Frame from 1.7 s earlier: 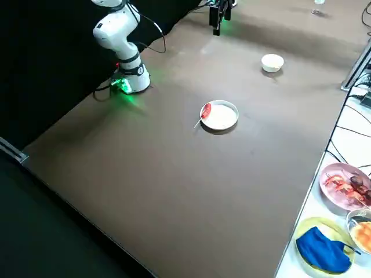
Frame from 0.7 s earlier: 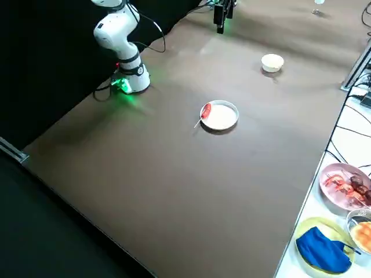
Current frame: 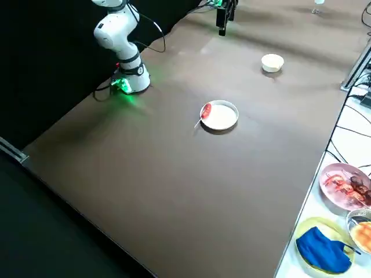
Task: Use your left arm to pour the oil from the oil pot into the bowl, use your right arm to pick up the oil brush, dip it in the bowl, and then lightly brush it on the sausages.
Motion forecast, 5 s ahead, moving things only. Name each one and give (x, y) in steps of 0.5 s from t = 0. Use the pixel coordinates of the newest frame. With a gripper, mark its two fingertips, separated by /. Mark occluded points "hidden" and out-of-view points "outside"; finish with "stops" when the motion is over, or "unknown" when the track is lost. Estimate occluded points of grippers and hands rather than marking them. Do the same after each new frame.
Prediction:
robot's left gripper: outside outside outside outside outside outside (316, 0)/(329, 2) (321, 1)/(329, 2) outside/(330, 2) outside outside/(334, 3)

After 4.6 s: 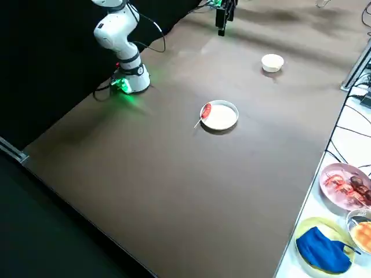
clear oil bottle with white cap: (324, 1) (322, 7) (319, 14) (307, 25) (295, 35) (288, 43) (289, 44) (299, 31) (310, 19) (320, 7) (318, 6)
robot's left gripper: outside (325, 1)/(333, 4) (314, 17)/(323, 21) (293, 32)/(302, 34) (287, 40)/(296, 42) (280, 50)/(289, 52) (284, 49)/(293, 50) (298, 34)/(307, 35) (305, 24)/(314, 27) (314, 9)/(322, 13) outside/(323, 4)

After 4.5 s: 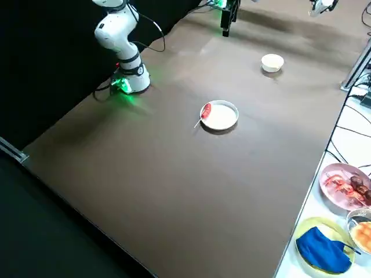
robot's left gripper: (314, 10)/(322, 13) (316, 0)/(323, 4) outside (313, 0)/(321, 3) outside outside outside outside outside outside outside
robot's right gripper: (226, 36)/(232, 23) (227, 35)/(233, 22) (227, 35)/(233, 21) (232, 35)/(237, 21) (253, 43)/(256, 27) (270, 58)/(274, 43) (278, 66)/(279, 55) (277, 70)/(278, 60) (275, 71)/(276, 63) (275, 70)/(276, 65) (276, 68)/(276, 66)

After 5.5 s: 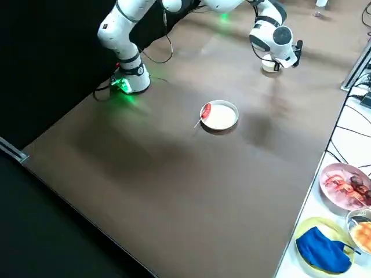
orange oil brush: (274, 65) (267, 59) (260, 53) (234, 80) (222, 100) (219, 110) (218, 116) (218, 116) (219, 113) (222, 107) (225, 98)
robot's right gripper: (277, 64)/(277, 63) (282, 44)/(282, 44) (266, 52)/(267, 51) (239, 80)/(239, 80) (225, 100)/(226, 99) (221, 108)/(221, 107) (220, 118)/(221, 117) (226, 109)/(226, 108) (230, 106)/(230, 105) (225, 107)/(225, 106) (228, 98)/(228, 98)

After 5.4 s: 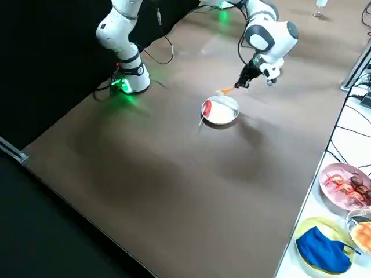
orange oil brush: (228, 90) (244, 73) (260, 57) hidden hidden hidden hidden hidden hidden hidden hidden
robot's right gripper: (237, 86)/(237, 85) (246, 74)/(246, 74) (261, 55)/(261, 54) (273, 56)/(274, 55) (271, 61)/(271, 60) (273, 60)/(274, 60) (272, 64)/(272, 63) (272, 64)/(272, 63) (268, 68)/(276, 60) (266, 70)/(279, 57) (255, 68)/(267, 53)

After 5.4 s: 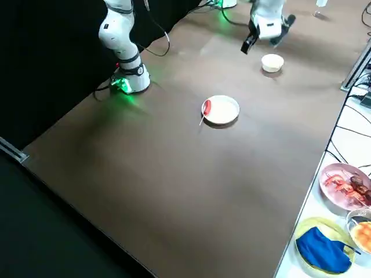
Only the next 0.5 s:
robot's right gripper: (245, 52)/(257, 36) (233, 30)/(243, 15)

